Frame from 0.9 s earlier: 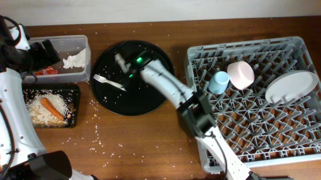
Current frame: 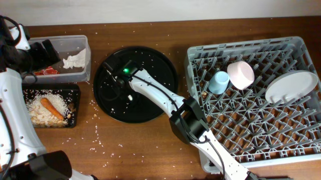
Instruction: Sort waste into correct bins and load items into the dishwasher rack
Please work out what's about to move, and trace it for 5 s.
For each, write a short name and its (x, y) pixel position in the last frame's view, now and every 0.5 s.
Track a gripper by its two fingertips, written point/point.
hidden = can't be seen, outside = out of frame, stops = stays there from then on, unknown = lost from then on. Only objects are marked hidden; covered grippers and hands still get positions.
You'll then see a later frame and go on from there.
white plastic fork: (116, 82) (131, 61) (213, 61) (199, 96) stops
robot's left gripper: (31, 68)/(58, 55) (31, 68)/(58, 55) (31, 68)/(58, 55) (31, 68)/(58, 55) (31, 68)/(58, 55) (31, 68)/(58, 55) (31, 68)/(58, 55) (31, 68)/(58, 55) (41, 47)/(70, 39) (66, 30)/(97, 33) (75, 101)/(105, 102)
robot's right gripper: (124, 92)/(126, 90) (142, 70)/(142, 70) (211, 65)/(212, 65) (195, 91)/(216, 88) (226, 96)/(259, 91) (252, 95)/(285, 99) (227, 109)/(252, 108) stops

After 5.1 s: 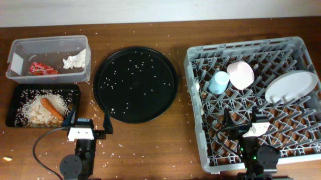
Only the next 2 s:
robot's left gripper: (77, 106)/(106, 106) (82, 114)/(110, 114) stops

